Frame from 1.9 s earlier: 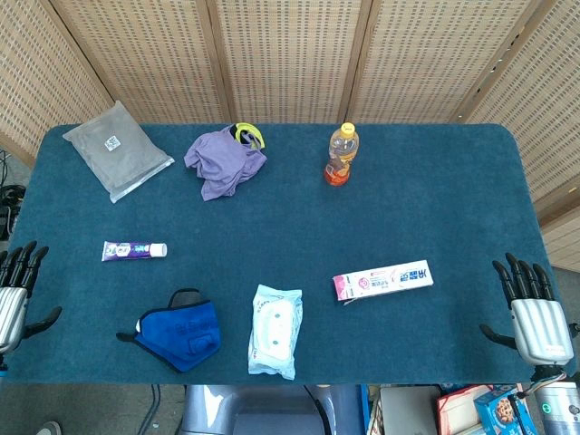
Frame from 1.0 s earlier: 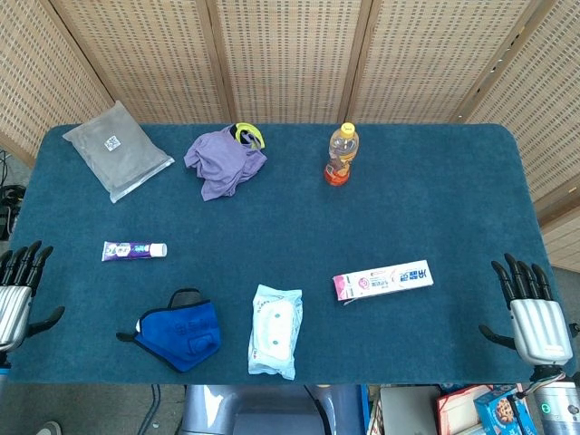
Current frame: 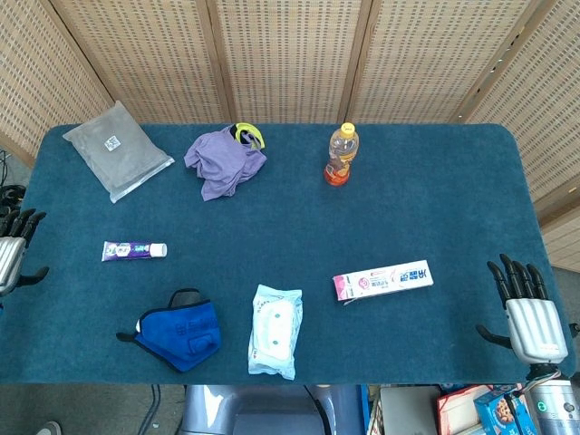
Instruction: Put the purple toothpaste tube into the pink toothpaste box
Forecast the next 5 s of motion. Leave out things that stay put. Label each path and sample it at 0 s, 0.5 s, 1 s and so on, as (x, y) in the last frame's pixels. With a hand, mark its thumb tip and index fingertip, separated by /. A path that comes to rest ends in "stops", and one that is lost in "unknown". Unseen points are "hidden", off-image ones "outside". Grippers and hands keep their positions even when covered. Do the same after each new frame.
purple toothpaste tube: (134, 251) (134, 251) (134, 251) (134, 251) (134, 251) (134, 251) (134, 251) (134, 248) (127, 234) (127, 221) (135, 218)
left robot hand: (48, 267)/(46, 213) (69, 257)/(72, 224) (87, 256)/(91, 226) (105, 260)/(113, 230) (114, 263)/(121, 235) (121, 263)/(128, 237) (123, 262)/(128, 241) (123, 258)/(125, 240) (115, 244)/(119, 226) (115, 232)/(115, 215) (122, 228)/(121, 213)
right robot hand: (477, 326)/(488, 263) (475, 325)/(487, 263) (476, 325)/(488, 263) (476, 325)/(488, 263) (474, 325)/(486, 263) (474, 325)/(486, 263) (473, 324)/(486, 262) (474, 324)/(486, 262) (472, 324)/(484, 261) (464, 322)/(473, 259) (440, 311)/(440, 247)

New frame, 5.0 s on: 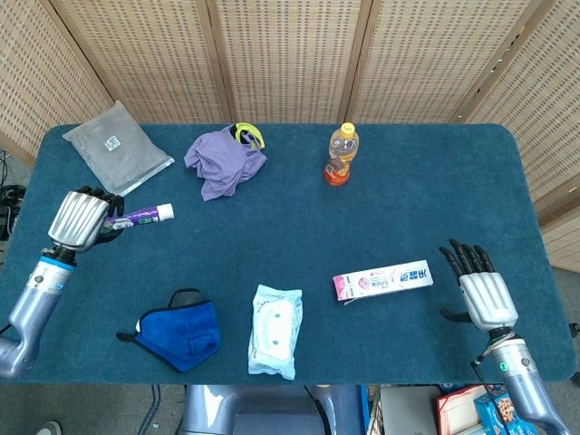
purple toothpaste tube: (135, 218) (137, 221) (140, 223) (140, 222) (141, 222) (147, 223) (172, 232) (195, 246) (216, 258) (233, 263) (240, 261)
pink and white toothpaste box: (382, 280) (382, 280) (382, 280) (382, 280) (384, 284) (378, 279) (360, 272) (338, 264) (322, 257) stops
left robot hand: (122, 228)/(121, 213) (125, 231)/(124, 214) (127, 233)/(126, 216) (127, 233)/(126, 217) (129, 232)/(127, 217) (134, 233)/(133, 217) (157, 242)/(157, 225) (180, 255)/(181, 237) (201, 266)/(203, 249) (217, 272)/(221, 254) (222, 269)/(226, 252)
right robot hand: (440, 311)/(440, 247) (410, 310)/(400, 254) (393, 307)/(382, 256) (385, 299)/(380, 259) (386, 297)/(384, 265) (379, 293)/(380, 261) (359, 287)/(361, 255) (337, 280)/(339, 246) (324, 273)/(326, 239) stops

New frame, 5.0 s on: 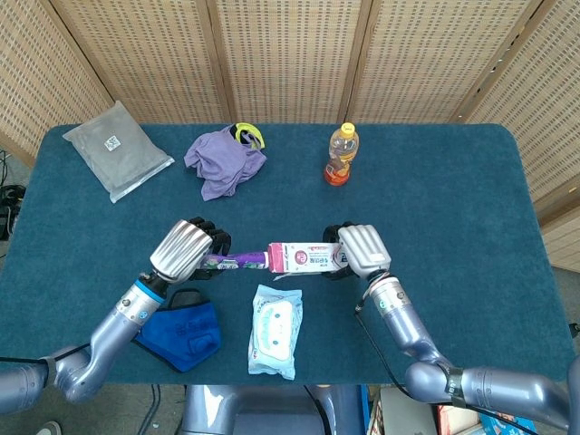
purple toothpaste tube: (240, 261) (248, 264) (253, 263) (246, 260) (248, 265) (253, 264) (261, 264) (273, 265) (278, 259) hidden hidden
pink and white toothpaste box: (322, 257) (314, 259) (317, 258) (318, 257) (314, 256) (312, 260) (310, 263) (308, 265) (308, 260) (327, 250) (373, 229)
left robot hand: (222, 269)/(226, 252) (233, 272)/(237, 255) (237, 272)/(241, 255) (230, 270)/(233, 253) (233, 275)/(236, 257) (240, 273)/(242, 256) (248, 274)/(252, 256) (254, 272)/(261, 248) (243, 263)/(262, 224) (215, 259)/(228, 219) (172, 265)/(179, 222)
right robot hand: (323, 274)/(324, 239) (317, 275)/(320, 241) (318, 275)/(321, 240) (319, 274)/(323, 239) (316, 274)/(322, 239) (312, 278)/(318, 242) (308, 281)/(314, 245) (305, 283)/(310, 246) (308, 279)/(314, 243) (326, 269)/(336, 235) (370, 249)/(386, 220)

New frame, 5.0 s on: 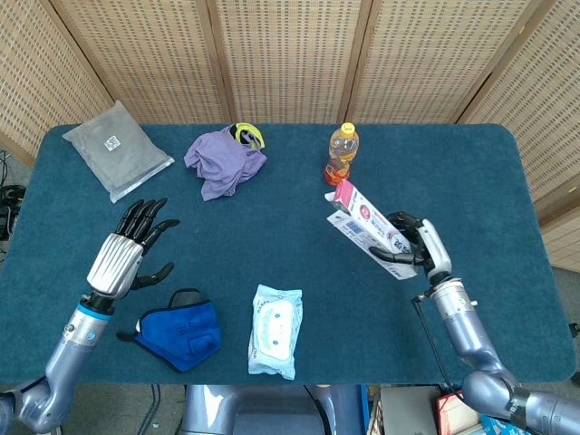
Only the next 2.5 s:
pink and white toothpaste box: (373, 229) (417, 253) (435, 283) (439, 306) (435, 313) (436, 313)
left robot hand: (172, 265)/(179, 222) (154, 275)/(155, 232) (139, 285)/(139, 242) (134, 289)/(133, 246) (127, 289)/(125, 247) (98, 298)/(90, 243)
right robot hand: (370, 249)/(386, 220) (410, 270)/(426, 240) (434, 300)/(447, 269) (435, 323)/(446, 290) (430, 329)/(439, 272) (453, 319)/(467, 259)

